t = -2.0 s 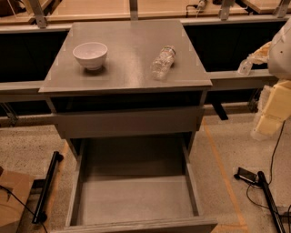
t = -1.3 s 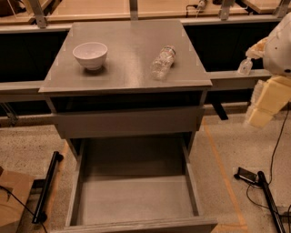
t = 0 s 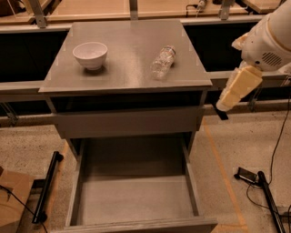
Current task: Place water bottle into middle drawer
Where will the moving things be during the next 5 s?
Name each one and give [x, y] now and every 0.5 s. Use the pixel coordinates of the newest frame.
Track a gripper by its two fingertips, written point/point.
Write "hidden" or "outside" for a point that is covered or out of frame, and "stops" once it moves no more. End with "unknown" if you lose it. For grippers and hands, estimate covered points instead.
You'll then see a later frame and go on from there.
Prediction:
clear plastic water bottle: [164, 62] [164, 62] [164, 62] [164, 62] [164, 62] [161, 62] [157, 60] [152, 55] [149, 52] [151, 51] [158, 51]
robot gripper with yellow fingers: [221, 107]/[233, 45] [199, 87]/[220, 36] [180, 71]/[207, 37] [161, 70]/[188, 40] [148, 70]/[173, 44] [140, 72]/[161, 50] [140, 72]/[159, 51] [144, 69]/[157, 51] [147, 65]/[156, 49] [153, 64]/[161, 48] [163, 67]/[172, 50]

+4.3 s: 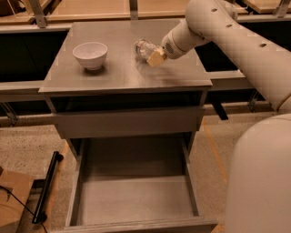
clear plastic water bottle: [149, 51] [156, 51] [163, 52] [164, 56] [153, 67] [138, 85] [130, 116] [128, 139] [127, 147] [125, 161] [124, 185]
robot gripper with yellow fingers: [149, 63]/[157, 48] [160, 66]/[168, 50] [171, 69]/[179, 52] [175, 74]/[184, 56] [166, 85]/[175, 66] [155, 102]/[162, 83] [147, 133]/[152, 113] [144, 154]/[148, 135] [144, 161]/[147, 142] [143, 174]/[144, 156] [142, 198]/[143, 179]

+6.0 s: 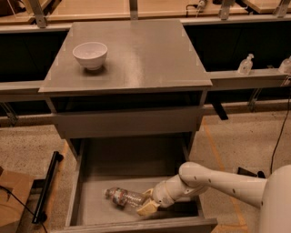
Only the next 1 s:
clear plastic water bottle: [127, 198] [127, 203] [128, 211]
robot gripper with yellow fingers: [138, 212]/[143, 194] [138, 216]/[143, 194] [139, 220]/[144, 186]

